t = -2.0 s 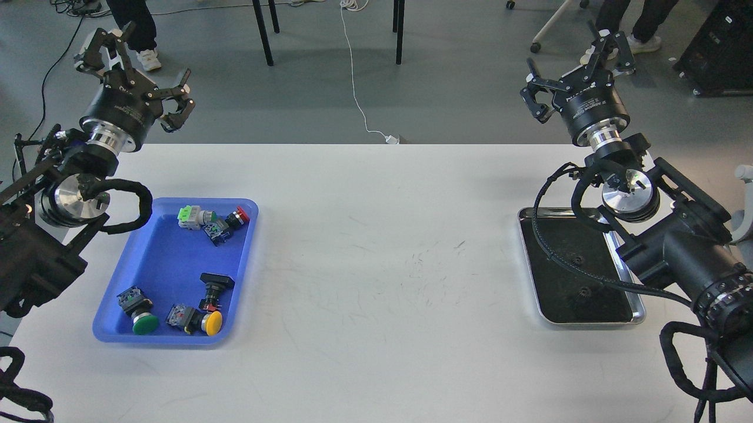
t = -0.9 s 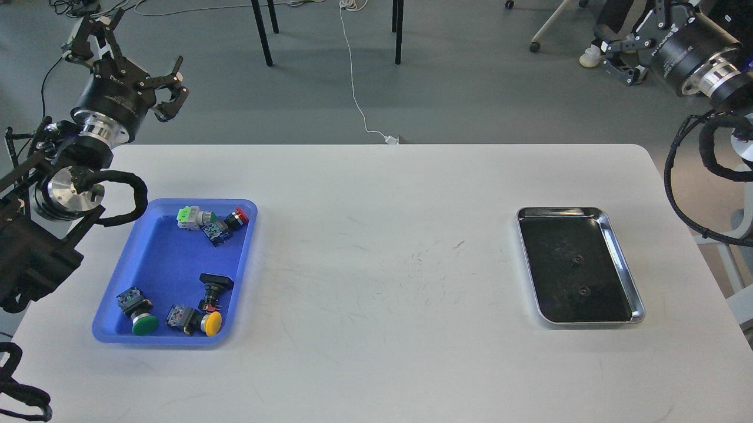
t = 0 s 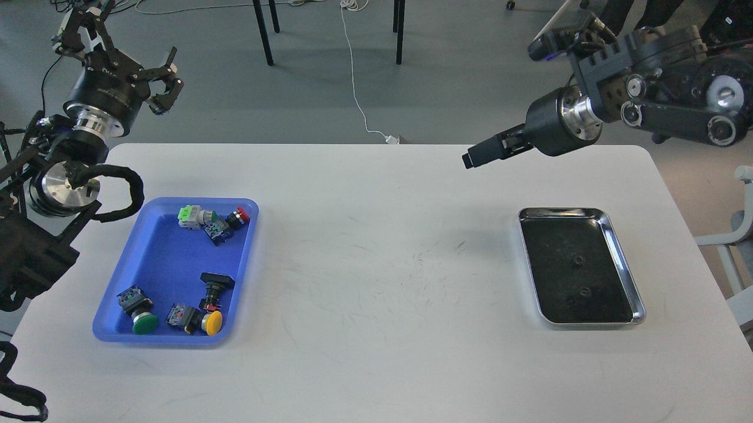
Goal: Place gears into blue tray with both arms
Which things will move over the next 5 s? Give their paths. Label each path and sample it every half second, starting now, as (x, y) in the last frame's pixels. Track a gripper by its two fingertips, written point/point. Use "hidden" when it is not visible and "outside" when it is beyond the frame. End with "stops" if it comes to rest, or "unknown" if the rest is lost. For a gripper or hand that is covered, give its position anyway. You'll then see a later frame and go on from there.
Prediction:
small black gear: (585, 291) (585, 291) (585, 291) (585, 291) (581, 293) (578, 295) (574, 287) (457, 224) (380, 280) stops
robot's left gripper: (110, 8)/(169, 49) (119, 11)/(176, 53) (111, 10)/(169, 51) (94, 4)/(154, 47) (85, 2)/(146, 45) (83, 2)/(144, 45) (77, 1)/(139, 44) outside/(137, 43) outside/(121, 42) outside/(115, 41) outside/(110, 40)
robot's right gripper: (469, 164)/(509, 150) (558, 256)/(581, 233) (589, 293)/(607, 275) (584, 300)/(598, 288) (585, 300)/(598, 287) (576, 299)/(585, 290) (581, 293)/(582, 292) (450, 226)/(451, 225) (381, 278)/(382, 277) (376, 298)/(387, 289) (361, 281)/(385, 263)

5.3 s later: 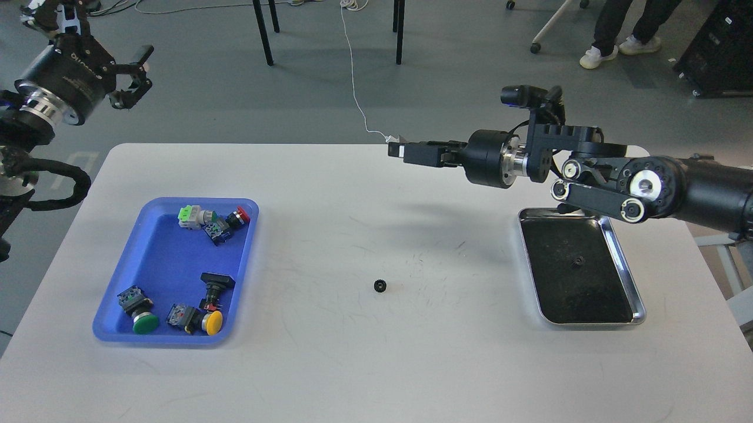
small black gear: (380, 286) (380, 286) (380, 286) hidden (380, 286) (380, 286) (380, 286) (372, 273) (301, 253) (192, 257) (178, 270)
robot's left gripper: outside/(135, 48) (312, 63)/(295, 93) (434, 228)/(403, 201) (459, 282)/(436, 249) (408, 285)/(388, 256) (400, 289)/(384, 264) (395, 297)/(382, 278) (382, 289)/(379, 285) (294, 229)/(291, 224) (191, 258)/(185, 253) (191, 273)/(164, 253)
robot's right gripper: (379, 174)/(411, 168) (513, 75)/(513, 113) (637, 102)/(591, 146) (664, 144)/(614, 182) (672, 136)/(620, 174) (672, 130)/(620, 168) (672, 128)/(619, 166) (672, 125)/(619, 164) (678, 120)/(625, 159) stops

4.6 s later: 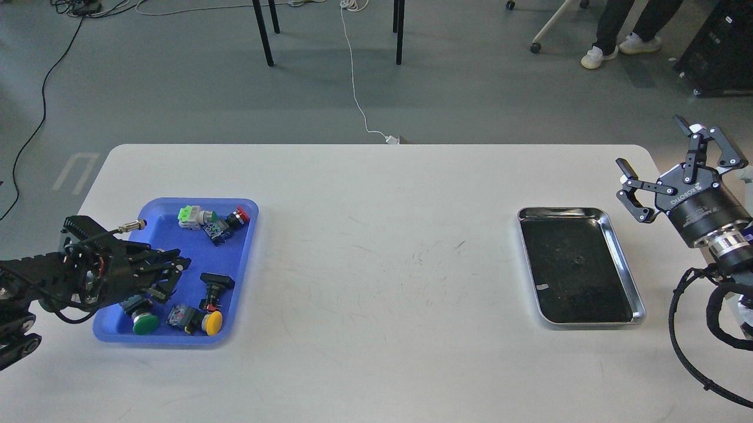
robot's left gripper: (188, 263)/(180, 257) (193, 259)/(160, 236) (192, 53)/(168, 78) outside/(204, 51) (174, 17)/(220, 61) (173, 24)/(219, 68) (171, 28)/(217, 71) (169, 27)/(216, 70) (168, 26)/(215, 69) (160, 22)/(208, 65) (160, 21)/(209, 64)
robot's right gripper: (676, 118)/(622, 157) (678, 118)/(625, 158) (702, 84)/(650, 133) (631, 108)/(640, 144) (560, 198)/(598, 194) (553, 261)/(585, 242) (566, 265)/(591, 250) (563, 264)/(580, 254) (569, 264)/(582, 256) stops

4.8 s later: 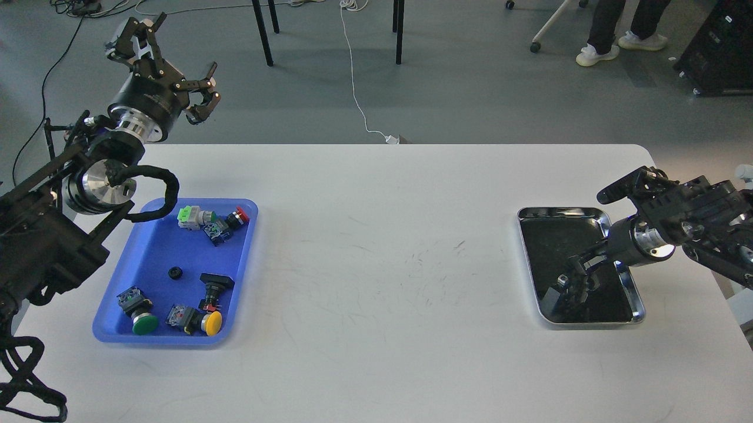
small black gear: (578, 260) (575, 255) (538, 234) (470, 255) (401, 276) (364, 288) (364, 288) (364, 288) hidden hidden hidden
robot's left gripper: (161, 21)/(209, 64) (159, 19)/(208, 62) (150, 16)/(200, 60) (142, 12)/(192, 56) (128, 7)/(179, 53) (127, 5)/(179, 51) outside/(166, 45) outside/(284, 43) (447, 154)/(416, 149) (439, 303)/(423, 259) (407, 304)/(397, 277)
robot's right gripper: (572, 264)/(584, 257) (572, 261)/(580, 256) (535, 223)/(541, 218) (414, 252)/(419, 245) (375, 286)/(380, 279) (359, 296)/(369, 279) (371, 203)/(400, 186) (470, 137)/(496, 145) (599, 68)/(585, 115) (644, 120)/(595, 161) (661, 173)/(612, 208)

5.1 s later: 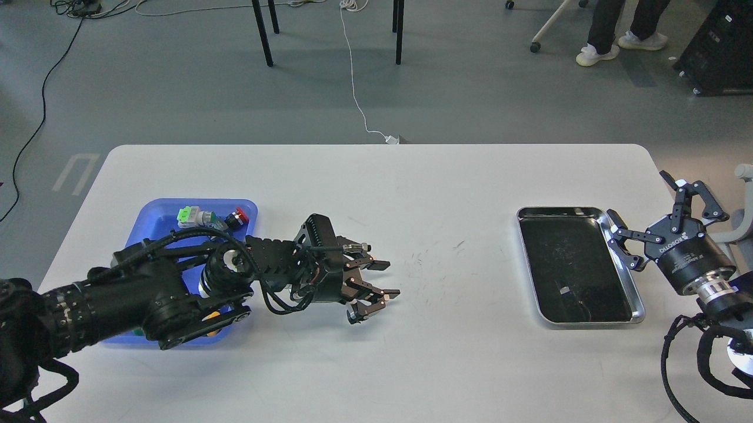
small black gear: (364, 288) (364, 288) (364, 288) (364, 288) (351, 270) (229, 242) (185, 248) stops
robot's left gripper: (399, 296)/(390, 271) (381, 294)/(371, 270) (374, 300)/(365, 278) (368, 294)/(362, 281) (358, 284)/(355, 278) (226, 237)/(222, 231) (189, 250)/(180, 243) (197, 246)/(168, 225) (179, 65)/(153, 85) outside/(184, 12) unknown
robot's right gripper: (662, 173)/(613, 208) (665, 167)/(615, 202) (668, 165)/(617, 201) (664, 159)/(615, 196) (663, 150)/(614, 188) (662, 142)/(612, 180) (660, 135)/(611, 175) (660, 136)/(611, 175) (696, 74)/(632, 114) (667, 40)/(605, 75) unknown

